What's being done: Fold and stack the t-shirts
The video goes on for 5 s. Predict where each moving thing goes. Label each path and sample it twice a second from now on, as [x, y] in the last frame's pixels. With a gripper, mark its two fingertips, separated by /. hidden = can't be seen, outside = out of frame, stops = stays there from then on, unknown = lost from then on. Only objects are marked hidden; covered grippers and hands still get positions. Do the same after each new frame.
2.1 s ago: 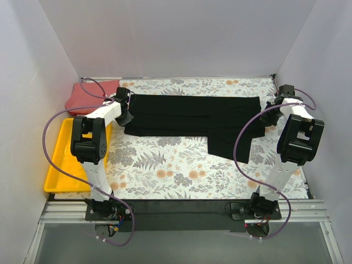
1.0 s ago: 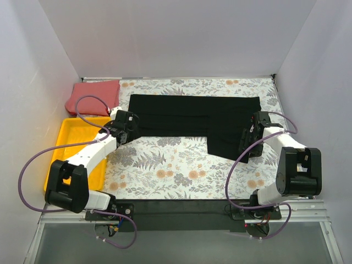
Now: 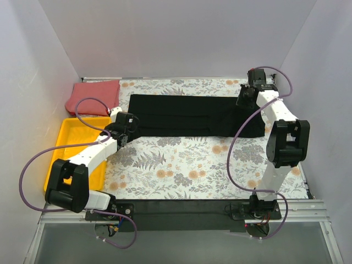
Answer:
black t-shirt: [196, 116] [196, 116] [196, 116] [196, 116] [196, 116] [196, 116] [195, 117] [194, 118] [191, 127] [189, 130] [189, 130]
robot's left gripper: [121, 140]/[135, 133] [121, 141]/[135, 135] [125, 135]/[135, 131] [126, 131]/[134, 126] [120, 137]/[124, 134] [118, 140]/[124, 135] [129, 128]/[134, 124] [128, 136]/[132, 133] [121, 156]/[126, 151] [127, 143]/[140, 136] [149, 132]/[162, 127]
robot's right gripper: [238, 107]/[238, 107] [236, 97]/[236, 97] [237, 97]/[237, 97] [237, 95]/[237, 95] [240, 98]/[240, 98] [238, 97]/[243, 100] [249, 112]/[252, 116] [257, 130]/[259, 134] [269, 134]/[272, 138] [236, 114]/[240, 117] [221, 114]/[224, 115]

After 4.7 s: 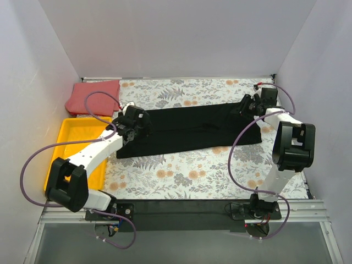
robot's left gripper: [139, 137]/[153, 131] [145, 133]/[159, 129] [139, 138]/[154, 136] stops
robot's right gripper: [231, 112]/[234, 114] [217, 116]/[220, 117] [210, 126]/[211, 126] [208, 128]/[210, 128] [206, 116]/[209, 114] [204, 124]/[206, 123] [202, 126]/[204, 125] [198, 129]/[200, 128] [201, 125]/[205, 123] [216, 124]/[220, 125] [231, 106]/[234, 108]

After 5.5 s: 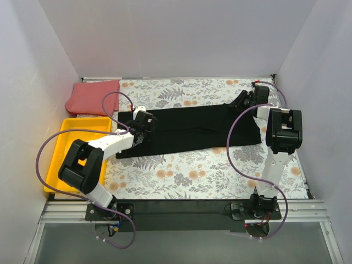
robot's right gripper: [229, 105]/[232, 107] [229, 105]/[230, 106] [231, 104]/[231, 104] [235, 107]/[235, 107] [238, 113]/[238, 113] [238, 114]/[242, 115] [211, 119]/[215, 118] [211, 128]/[215, 126] [213, 132]/[216, 130] [215, 131]/[215, 131] [216, 130]/[216, 130]

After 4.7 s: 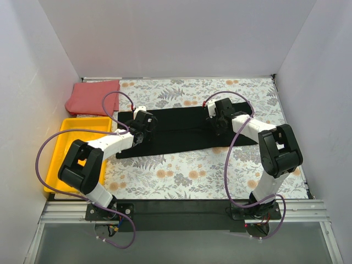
black t-shirt: [189, 130] [189, 130] [189, 130] [189, 130] [186, 126] [182, 130] [186, 134] [189, 139] [198, 137] stops
robot's left gripper: [139, 137]/[153, 135] [139, 137]/[153, 135] [139, 137]/[153, 135] [133, 119]/[145, 114] [135, 124]/[146, 120] [155, 162]/[168, 161] [159, 163]/[174, 162] [158, 163]/[168, 161] [173, 163]/[185, 161] [154, 154]/[173, 151] [148, 176]/[165, 175]
robot's right gripper: [216, 130]/[216, 130] [215, 130]/[215, 130] [209, 137]/[214, 135] [233, 131]/[240, 133] [232, 126]/[237, 130] [222, 97]/[227, 99] [222, 102]/[228, 104] [210, 113]/[213, 115] [221, 99]/[225, 101] [221, 123]/[231, 124] [222, 188]/[232, 189]

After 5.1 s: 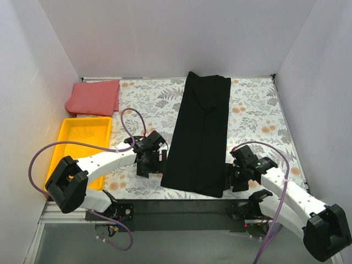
black t-shirt: [200, 136] [200, 136] [200, 136] [200, 136] [200, 135] [202, 127] [203, 120] [204, 114] stops
robot's left gripper: [149, 177]/[165, 175] [154, 182]/[168, 181] [155, 183]/[169, 183] [158, 183]/[169, 183] [164, 184]/[166, 184] [169, 174]/[170, 174] [178, 124]/[180, 124] [180, 114]/[181, 113] [179, 115]/[180, 115] [174, 114]/[183, 113] [185, 126]/[191, 126]
robot's right gripper: [222, 189]/[232, 190] [216, 193]/[226, 193] [218, 193]/[221, 193] [219, 193]/[219, 193] [219, 193]/[219, 193] [218, 179]/[218, 179] [224, 137]/[224, 137] [229, 126]/[229, 126] [227, 121]/[227, 121] [225, 122]/[229, 122] [210, 123]/[211, 123]

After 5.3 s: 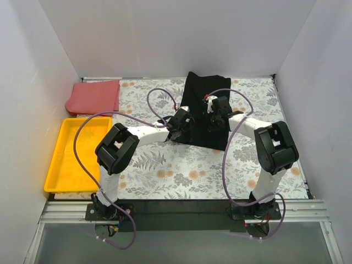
black t-shirt: [204, 112] [203, 112] [200, 115] [196, 123] stops
robot's left gripper: [187, 139]/[191, 139] [187, 141]/[190, 141] [181, 152]/[184, 151] [172, 148]/[179, 146] [169, 152]/[172, 151] [169, 152]/[175, 149] [171, 159]/[173, 158] [164, 160]/[168, 158] [171, 119]/[174, 116] [160, 134]/[167, 131] [157, 147]/[172, 142]
robot's right gripper: [206, 128]/[206, 128] [204, 119]/[205, 119] [209, 100]/[210, 99] [210, 118]/[211, 117] [213, 126]/[214, 126] [219, 121]/[220, 122] [213, 151]/[214, 152] [219, 145]/[220, 145] [214, 98]/[215, 99] [213, 102]/[214, 103] [223, 107]/[226, 109]

